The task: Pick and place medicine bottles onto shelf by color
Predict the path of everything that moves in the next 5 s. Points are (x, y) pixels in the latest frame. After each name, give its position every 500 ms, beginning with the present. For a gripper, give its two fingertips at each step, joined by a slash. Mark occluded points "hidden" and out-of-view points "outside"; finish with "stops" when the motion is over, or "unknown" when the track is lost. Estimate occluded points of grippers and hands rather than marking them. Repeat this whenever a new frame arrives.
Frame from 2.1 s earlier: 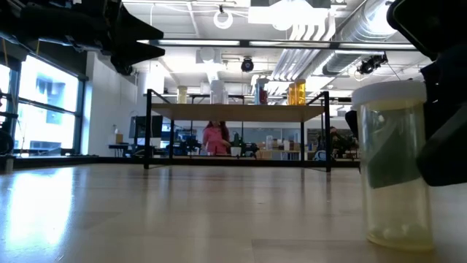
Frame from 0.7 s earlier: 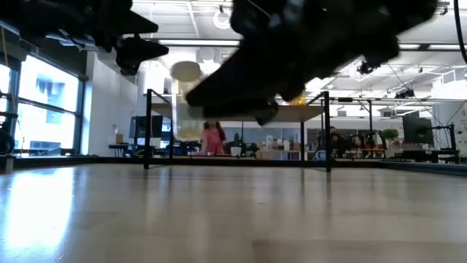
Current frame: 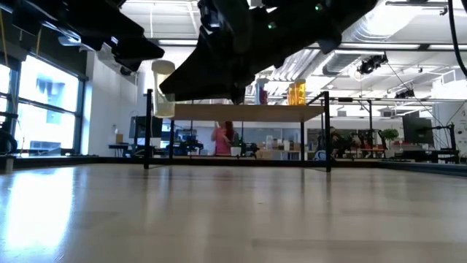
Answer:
pale yellow bottle with white cap: (164, 88) (160, 68) (157, 50) (156, 42) (155, 40) (155, 41) (156, 41) (156, 42) (163, 43) (174, 45) (177, 68)
robot's left gripper: (163, 54)/(144, 35) (164, 52)/(145, 32) (166, 49)/(148, 29) (171, 39)/(155, 17) (174, 38)/(161, 17) (171, 34)/(162, 20) (169, 31)/(162, 21) (169, 31)/(162, 21) (169, 30)/(162, 21) (180, 33)/(179, 28) (179, 61)/(183, 58)
robot's right gripper: (167, 88)/(170, 94) (161, 77)/(164, 83) (159, 49)/(163, 56) (157, 42)/(161, 49) (156, 36)/(160, 44) (156, 37)/(160, 44) (157, 40)/(160, 47) (157, 40)/(161, 47) (162, 31)/(169, 46) outside/(198, 10) outside

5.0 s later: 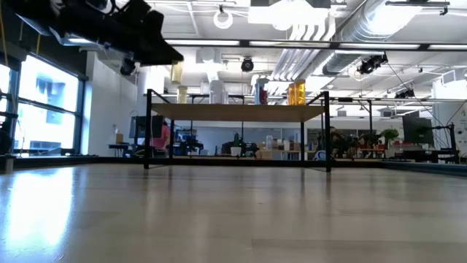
pale yellow bottle with white cap: (177, 68) (181, 80) (180, 86) (179, 91) stops
robot's left gripper: (179, 61)/(183, 58) (181, 73)/(186, 70) (179, 86)/(185, 85) (177, 87)/(184, 86) (177, 88)/(184, 86) (177, 88)/(183, 86) (176, 89)/(185, 87) (175, 89)/(186, 86) (173, 75)/(183, 72) (165, 43)/(173, 35) (147, 27)/(146, 14)

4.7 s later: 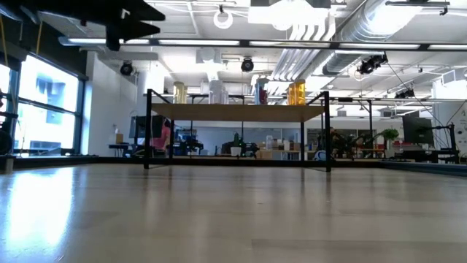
robot's left gripper: (162, 31)/(167, 20) (136, 21)/(129, 3) (123, 50)/(113, 33) (122, 70)/(113, 57) (128, 74)/(128, 70) (129, 74)/(129, 71) (125, 76)/(129, 77) (124, 77)/(128, 78) stops
robot's right gripper: outside (349, 5)/(337, 17) (371, 15)/(358, 28) (379, 39)/(366, 49) (380, 62)/(372, 70) (370, 76)/(368, 83) (368, 80)/(368, 84) stops

